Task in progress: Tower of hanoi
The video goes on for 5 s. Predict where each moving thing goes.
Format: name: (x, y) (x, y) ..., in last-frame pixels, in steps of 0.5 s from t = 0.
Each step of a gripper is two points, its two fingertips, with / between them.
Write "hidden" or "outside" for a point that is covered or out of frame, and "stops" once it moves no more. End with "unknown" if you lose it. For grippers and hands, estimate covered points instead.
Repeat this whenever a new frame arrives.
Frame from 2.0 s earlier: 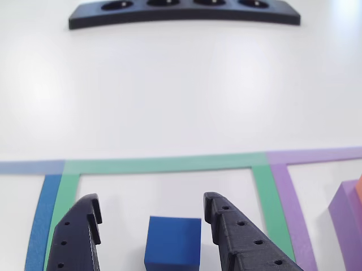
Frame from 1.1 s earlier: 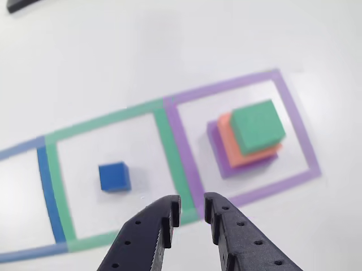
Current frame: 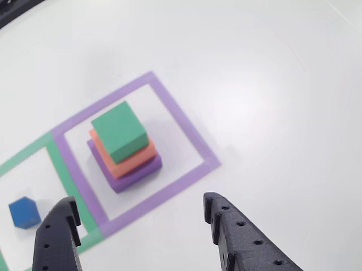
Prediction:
small blue cube: (25, 213) (0, 261) hidden hidden hidden hidden hidden hidden hidden hidden hidden
green cube: (120, 132) (115, 172) (131, 187) (132, 196) (147, 215) (156, 212) (163, 203) (165, 193) stops
salmon orange cube: (123, 147) (118, 191) (133, 209) (135, 221) (147, 239) (158, 235) (161, 228) (161, 231) (174, 252) (199, 235) (267, 180)
black two-finger gripper: (71, 198)/(208, 194) (54, 202)/(208, 194) (47, 203)/(208, 194) (46, 203)/(208, 194) (51, 202)/(208, 194) (76, 199)/(208, 194) (102, 196)/(208, 194) (120, 195)/(209, 194) stops

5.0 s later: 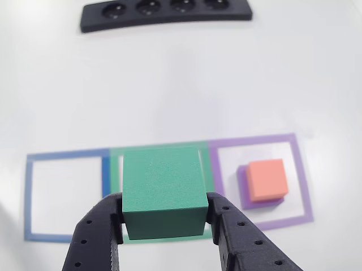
small blue cube: hidden (244, 185) (285, 167) (348, 208) (359, 225) hidden hidden (350, 264) (264, 193) (195, 133) (170, 141)
green cube: (165, 193) (165, 193) (165, 193) (165, 193) (165, 193) (165, 193) (163, 207) (145, 252) (87, 183) (74, 141) (54, 160)
salmon orange cube: (267, 180) (334, 198) hidden hidden hidden hidden hidden hidden hidden (313, 132) (290, 129)
black two-finger gripper: (120, 195)/(209, 194) (120, 195)/(209, 194) (120, 195)/(209, 194) (120, 195)/(209, 194) (120, 195)/(209, 194) (120, 195)/(209, 194) (97, 196)/(208, 194) (94, 195)/(208, 194) (178, 196)/(208, 194) (178, 196)/(208, 194) (132, 195)/(208, 194)

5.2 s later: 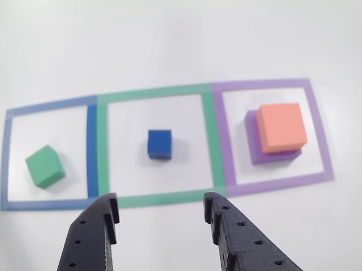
small blue cube: (160, 145) (150, 186) (140, 215) (135, 216) (130, 199) (130, 200) (162, 208) (177, 207) stops
green cube: (46, 167) (18, 209) (2, 241) (1, 255) hidden hidden hidden hidden hidden (76, 198) (167, 126)
salmon orange cube: (281, 128) (303, 158) (319, 177) (331, 173) (348, 152) (355, 151) (360, 149) (359, 152) (350, 175) (346, 190) (361, 165)
black two-finger gripper: (114, 194)/(208, 194) (70, 199)/(208, 194) (49, 202)/(208, 194) (48, 202)/(208, 194) (51, 201)/(208, 194) (63, 199)/(208, 194) (106, 195)/(208, 194) (144, 195)/(209, 194) stops

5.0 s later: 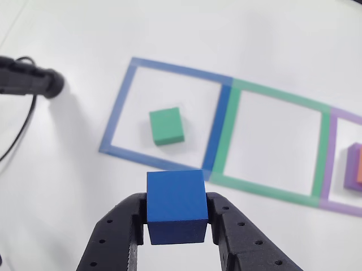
small blue cube: (177, 207) (177, 207) (177, 207) (177, 207) (177, 207) (177, 208) (165, 234) (127, 252) (72, 213) (16, 179) hidden
green cube: (167, 126) (167, 152) (169, 226) (171, 239) (172, 234) (174, 231) (174, 235) hidden (77, 218) (25, 183) hidden
salmon orange cube: (361, 165) hidden hidden hidden hidden hidden hidden hidden (323, 215) (228, 116) (178, 121)
black two-finger gripper: (144, 195)/(209, 194) (144, 195)/(209, 194) (144, 195)/(209, 194) (144, 195)/(209, 194) (144, 195)/(209, 194) (130, 195)/(208, 194) (104, 195)/(208, 194) (128, 196)/(208, 194) (175, 196)/(208, 194) (173, 196)/(208, 194) (156, 196)/(208, 194)

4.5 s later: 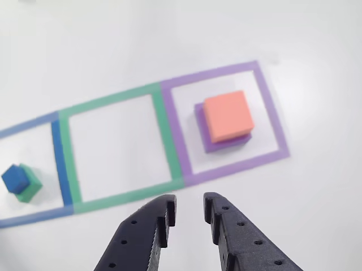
salmon orange cube: (228, 116) (178, 121) (130, 133) (99, 175) (112, 213) (118, 208) (121, 204) (117, 211) (122, 215) (141, 217) (154, 214)
black two-finger gripper: (173, 196)/(208, 194) (156, 196)/(208, 194) (123, 196)/(208, 194) (43, 204)/(208, 194) (19, 210)/(208, 194) (16, 210)/(208, 194) (16, 210)/(208, 194) (20, 209)/(208, 194) (35, 205)/(208, 194) (71, 198)/(208, 194) (95, 195)/(208, 194)

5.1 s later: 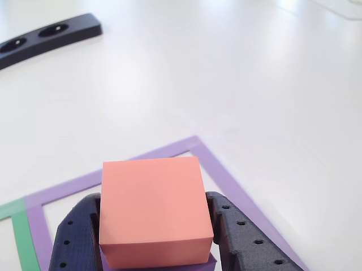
small blue cube: hidden hidden (3, 234) (23, 194) hidden hidden hidden hidden hidden hidden hidden
green cube: hidden hidden (10, 236) (30, 198) (36, 183) (21, 204) (5, 226) hidden hidden hidden (1, 266)
salmon orange cube: (156, 213) (156, 213) (156, 213) (156, 213) (156, 213) (156, 213) (156, 213) (156, 213) (156, 213) (154, 216) (148, 244)
black two-finger gripper: (98, 195)/(209, 194) (98, 195)/(209, 194) (98, 195)/(209, 194) (98, 195)/(209, 194) (98, 195)/(209, 194) (98, 195)/(209, 194) (98, 195)/(209, 194) (98, 195)/(209, 194) (98, 195)/(209, 194) (79, 197)/(208, 194) (93, 196)/(208, 194)

